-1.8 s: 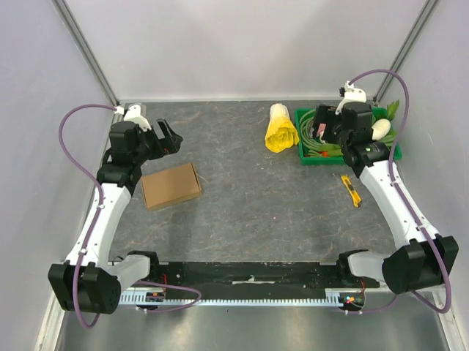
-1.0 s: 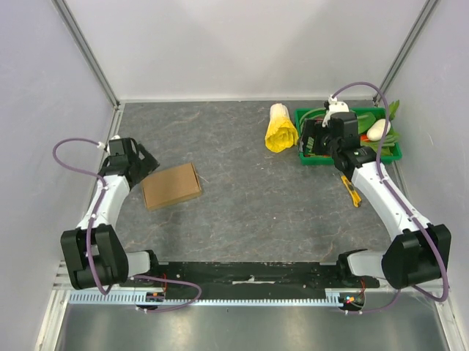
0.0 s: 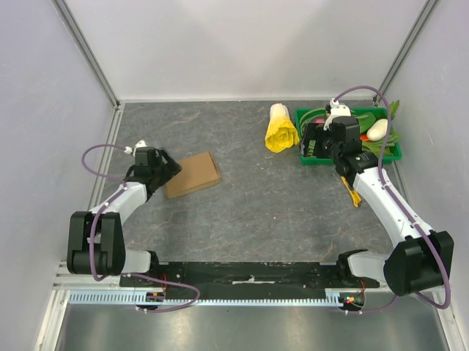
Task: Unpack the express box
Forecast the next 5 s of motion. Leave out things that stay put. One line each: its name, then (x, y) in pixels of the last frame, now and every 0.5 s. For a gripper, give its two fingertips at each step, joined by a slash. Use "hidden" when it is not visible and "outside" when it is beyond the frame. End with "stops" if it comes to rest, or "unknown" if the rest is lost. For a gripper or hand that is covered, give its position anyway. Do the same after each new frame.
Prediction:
brown cardboard box: (192, 175) (195, 174) (198, 173) (200, 173) (205, 178) (215, 183) (220, 187) (219, 189) stops
robot's left gripper: (164, 178)/(179, 167) (162, 172)/(178, 161) (168, 180)/(184, 169) (173, 181)/(187, 171) (178, 182)/(192, 172) (197, 169)/(210, 161) (176, 172)/(194, 161) (186, 207)/(195, 200) (191, 204)/(199, 198) (189, 197)/(200, 188) (195, 199)/(205, 190)
robot's right gripper: (300, 144)/(324, 145) (270, 151)/(293, 147) (221, 168)/(237, 159) (214, 171)/(225, 166) (224, 186)/(233, 181) (239, 206)/(255, 197) (233, 164)/(249, 157) (248, 172)/(258, 169) (246, 193)/(256, 188) (232, 181)/(248, 173) (230, 190)/(237, 186)

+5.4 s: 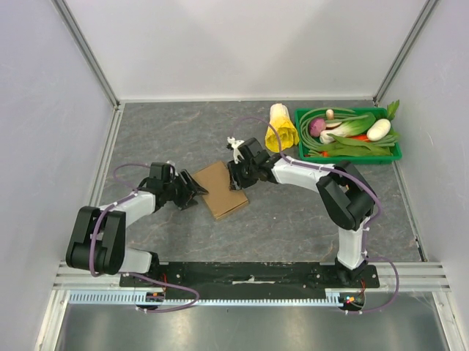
brown cardboard box: (220, 190) (223, 188) (225, 185) (227, 183) (227, 181) (228, 179) (231, 182) (234, 185) (237, 188) (247, 194) (247, 194)
robot's left gripper: (197, 201)/(207, 192) (206, 196)/(211, 190) (210, 189)/(215, 184) (213, 183)/(218, 178) (234, 167)/(239, 165) (246, 182)/(250, 180) (243, 161)/(249, 161) (190, 166)/(212, 160) (177, 178)/(199, 170) (192, 188)/(213, 182) (216, 182)/(234, 180)
robot's right gripper: (232, 188)/(239, 185) (234, 187)/(240, 185) (235, 185)/(242, 184) (236, 184)/(245, 184) (237, 191)/(247, 190) (244, 191)/(256, 190) (248, 173)/(267, 172) (220, 167)/(243, 163) (235, 181)/(254, 179) (252, 191)/(275, 190) (265, 187)/(282, 186)

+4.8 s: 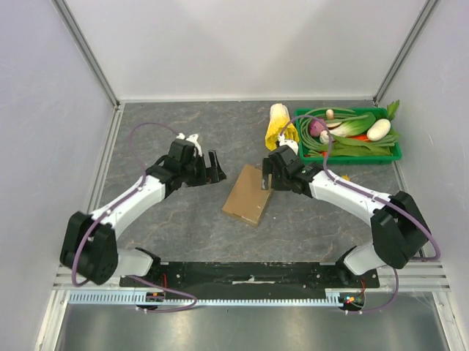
brown cardboard box: (249, 195) (244, 194) (225, 191) stops
yellow utility knife: (351, 191) hidden hidden hidden (351, 191) (351, 191) (338, 190) (329, 191) (324, 190) (303, 192) (267, 195)
robot's left gripper: (206, 180)/(225, 177) (222, 193)/(238, 189) (205, 195)/(218, 189) (201, 182)/(217, 175) (200, 184)/(216, 177) (201, 185)/(217, 178) (201, 185)/(217, 178) (202, 185)/(217, 178) (202, 185)/(218, 178) (206, 185)/(220, 178) (223, 182)/(233, 177)
robot's right gripper: (264, 184)/(285, 184) (254, 190)/(268, 189) (233, 185)/(248, 183) (285, 168)/(309, 169) (335, 183)/(358, 188) (342, 184)/(362, 192) (326, 184)/(342, 190) (319, 190)/(331, 193) (321, 191)/(326, 193) (308, 206)/(313, 208) (270, 198)/(275, 197)

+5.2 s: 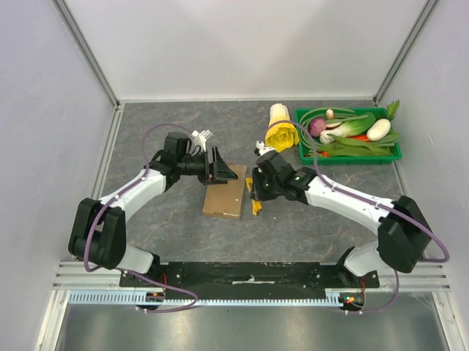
yellow utility knife: (254, 196) (237, 200) (237, 192) (235, 157) (239, 132) (238, 130) (236, 130) (235, 131) (241, 133) (249, 138) (252, 143)
robot's left gripper: (228, 181)/(237, 177) (231, 189)/(237, 186) (236, 189)/(236, 189) (236, 155)/(236, 155) (233, 126)/(233, 126) (234, 126)/(234, 126) (234, 125)/(234, 125) (232, 128)/(232, 128) (234, 131)/(230, 127) (239, 142)/(235, 140) (239, 151)/(237, 149)
robot's right gripper: (251, 196)/(256, 195) (235, 199)/(240, 198) (229, 200)/(244, 195) (232, 174)/(252, 172) (231, 146)/(249, 145) (237, 129)/(247, 129) (233, 130)/(244, 130) (231, 132)/(238, 132) (236, 132)/(237, 132) (247, 137)/(248, 137) (248, 143)/(248, 143)

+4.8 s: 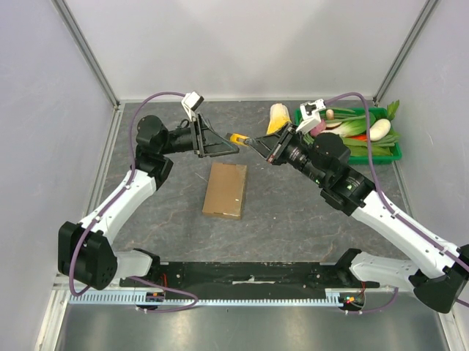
yellow utility knife: (251, 143) (255, 145) (250, 148) (248, 146) (246, 143) (245, 139) (242, 136) (241, 137) (241, 137) (267, 144) (274, 161)
robot's left gripper: (239, 149)/(237, 147) (238, 151)/(238, 150) (238, 150)/(238, 149) (236, 147)/(236, 147) (234, 141)/(234, 141) (230, 139)/(230, 139) (228, 137)/(228, 137) (228, 139)/(228, 139) (227, 139)/(227, 139) (216, 148)/(218, 140) (205, 191)/(216, 180)
robot's right gripper: (247, 141)/(248, 141) (251, 142)/(252, 142) (247, 148)/(248, 148) (240, 148)/(249, 148) (240, 140)/(246, 140) (240, 138)/(246, 136) (236, 139)/(240, 138) (233, 136)/(237, 136) (235, 136)/(235, 136) (259, 141)/(260, 141) (269, 158)/(270, 158)

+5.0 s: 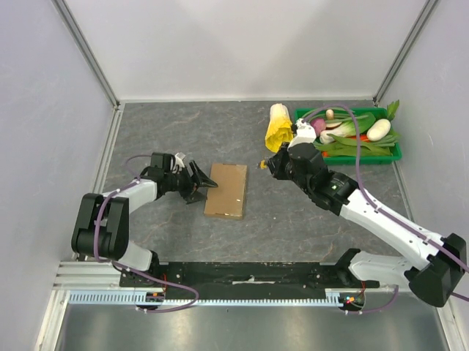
yellow utility knife: (275, 162) (271, 172) (262, 175) hidden hidden hidden hidden hidden hidden hidden hidden
robot's left gripper: (207, 197)/(217, 186) (215, 199)/(224, 190) (207, 188)/(220, 180) (210, 190)/(220, 184) (214, 188)/(218, 185) stops
robot's right gripper: (268, 161)/(269, 161) (265, 170)/(266, 170) (253, 173)/(254, 173) (253, 172)/(254, 172) (252, 171)/(253, 171) (252, 173)/(253, 173) (252, 172)/(253, 171) (252, 171)/(253, 171) (252, 172)/(253, 172) stops

